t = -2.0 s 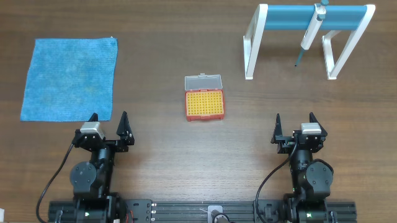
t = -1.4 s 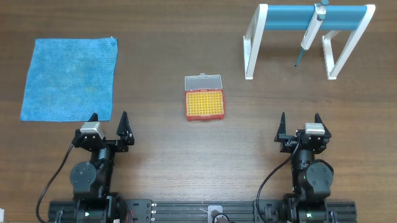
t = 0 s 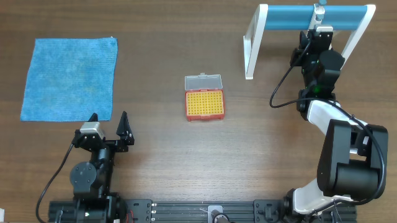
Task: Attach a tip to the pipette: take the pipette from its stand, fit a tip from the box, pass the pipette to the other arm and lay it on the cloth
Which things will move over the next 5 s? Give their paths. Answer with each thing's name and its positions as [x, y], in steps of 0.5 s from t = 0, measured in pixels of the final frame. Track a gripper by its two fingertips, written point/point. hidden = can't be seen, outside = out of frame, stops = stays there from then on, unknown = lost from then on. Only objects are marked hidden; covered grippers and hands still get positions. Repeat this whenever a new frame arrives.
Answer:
white and blue pipette: [312, 30] [305, 28] [212, 87] [203, 78] [203, 78] [203, 78] [203, 79] [201, 77] [200, 78] [200, 77] [200, 69]
right gripper: [305, 31]/[315, 31] [295, 28]/[309, 31] [197, 86]/[212, 84] [189, 81]/[202, 79] [189, 80]/[202, 78] [188, 81]/[202, 78] [188, 82]/[202, 79] [188, 81]/[201, 78] [187, 82]/[200, 79] [186, 81]/[199, 78] [187, 87]/[197, 77]

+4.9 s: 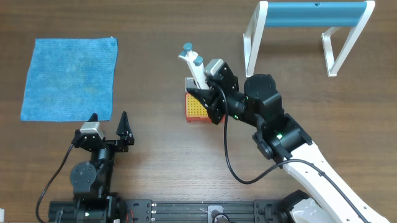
white and blue pipette: [198, 72] [211, 59] [212, 69] [203, 84] [203, 84] [204, 83] [118, 77] [56, 69] [64, 66] [72, 69] [74, 68]
yellow pipette tip: hidden [208, 117] [213, 131] [213, 145] [213, 145] [212, 148] [140, 130] [86, 117] hidden hidden hidden
left gripper: [95, 113]/[125, 111] [95, 113]/[125, 111] [128, 111]/[132, 112] [166, 69]/[169, 81] [197, 61]/[206, 81] [207, 74]/[212, 78] [117, 69]/[123, 68] [52, 59]/[60, 58] [60, 57]/[70, 58] [67, 61]/[80, 63] [66, 38]/[77, 43]
right gripper: [187, 89]/[197, 79] [189, 77]/[197, 70] [192, 89]/[199, 83] [187, 106]/[191, 98] [187, 106]/[191, 98] [185, 113]/[197, 98] [223, 107]/[231, 99] [258, 106]/[262, 103] [267, 112]/[272, 106] [266, 110]/[271, 104] [266, 105]/[272, 96]

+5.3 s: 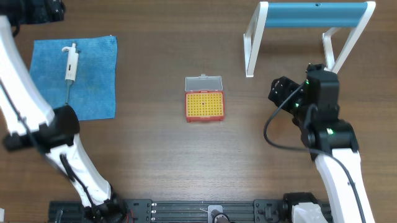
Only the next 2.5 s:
left gripper: [61, 5]/[64, 14] [71, 69]/[87, 69] [82, 133]/[110, 123] [82, 119]/[117, 115] [92, 111]/[127, 111] [99, 114]/[133, 115]
right gripper: [269, 97]/[274, 84] [279, 125]/[301, 116] [289, 152]/[328, 149] [291, 157]/[333, 155] [291, 157]/[333, 155] [284, 127]/[324, 125]

